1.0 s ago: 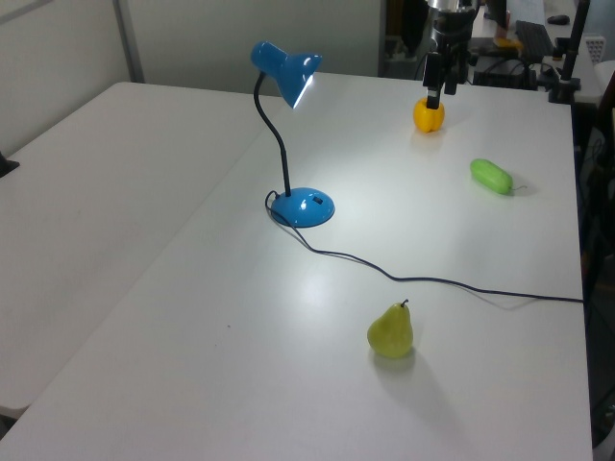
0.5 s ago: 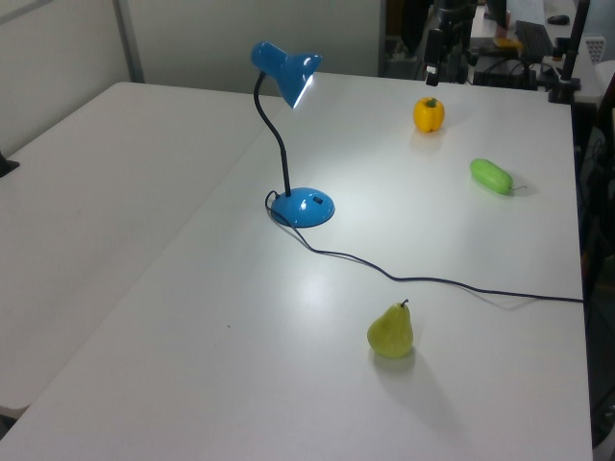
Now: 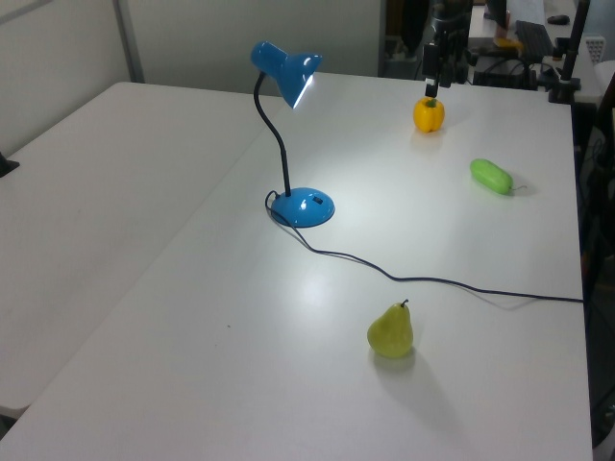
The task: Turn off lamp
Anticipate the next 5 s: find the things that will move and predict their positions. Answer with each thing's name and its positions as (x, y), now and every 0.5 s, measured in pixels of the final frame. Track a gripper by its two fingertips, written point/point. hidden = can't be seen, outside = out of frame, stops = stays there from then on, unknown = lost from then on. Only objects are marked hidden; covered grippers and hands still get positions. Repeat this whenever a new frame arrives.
gripper: (444, 86)/(430, 96) (429, 100)/(429, 100) (400, 107)/(400, 108) (381, 114)/(380, 114) (357, 149)/(356, 149) (340, 174)/(340, 174) (331, 189)/(330, 189) (321, 192)/(321, 192) (319, 197)/(319, 197) (320, 203)/(320, 203) (323, 206)/(323, 206)

